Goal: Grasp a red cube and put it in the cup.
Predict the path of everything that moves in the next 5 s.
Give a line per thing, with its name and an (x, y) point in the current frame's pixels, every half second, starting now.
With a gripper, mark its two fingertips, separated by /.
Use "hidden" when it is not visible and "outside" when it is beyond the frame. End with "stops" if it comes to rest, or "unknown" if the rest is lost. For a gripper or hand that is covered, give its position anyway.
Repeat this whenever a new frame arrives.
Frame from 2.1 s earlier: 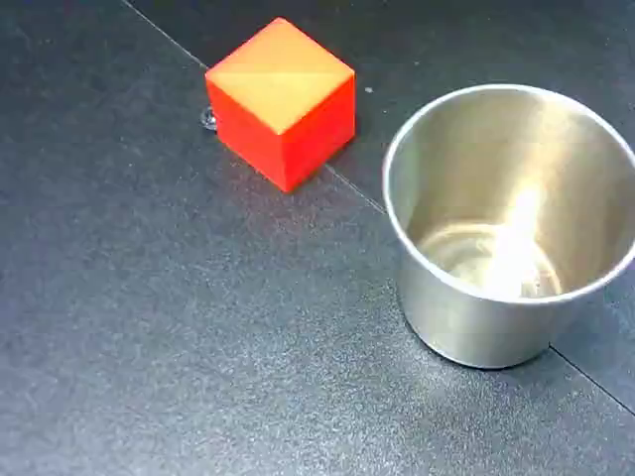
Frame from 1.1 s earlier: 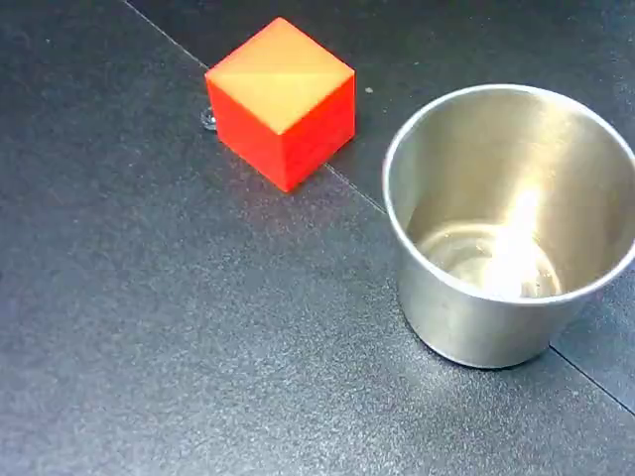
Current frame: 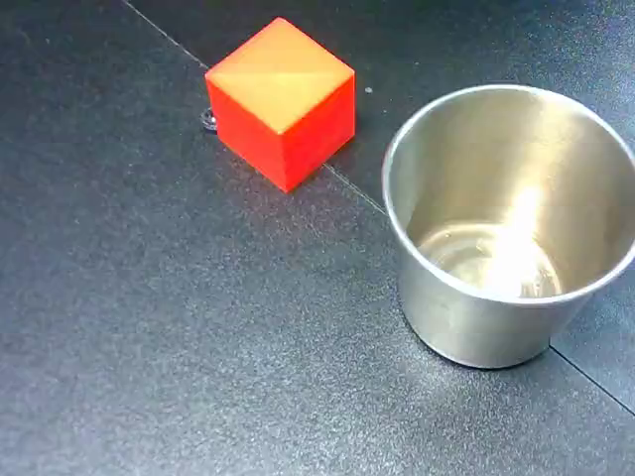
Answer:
red cube: (282, 103) (282, 103) (282, 103) (282, 103) (282, 103) (282, 103) (289, 99) (289, 74) hidden hidden hidden
green gripper: outside outside outside (189, 109)/(360, 24) (204, 139)/(371, 45) (156, 152)/(330, 61) (200, 153)/(340, 65) (226, 125)/(337, 44) outside outside outside

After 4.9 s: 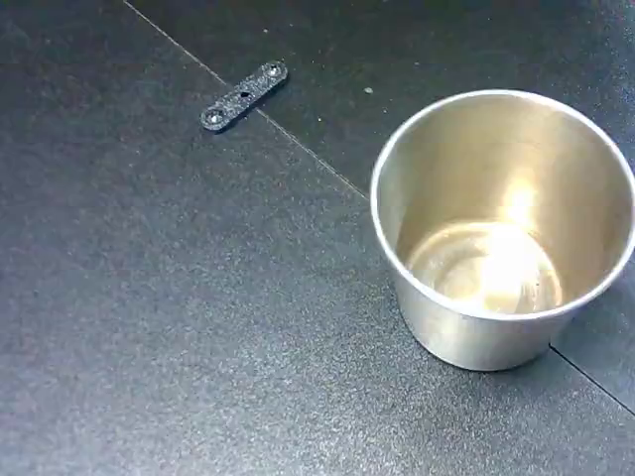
red cube: hidden hidden (549, 42) (536, 113) (533, 133) (530, 151) (529, 161) (508, 193) (476, 248) stops
green gripper: outside outside (479, 95)/(597, 12) (462, 179)/(576, 90) (459, 201)/(572, 110) (457, 220)/(569, 128) (455, 232)/(567, 138) (438, 242)/(560, 145) (409, 261)/(549, 156) (408, 261)/(549, 155) outside

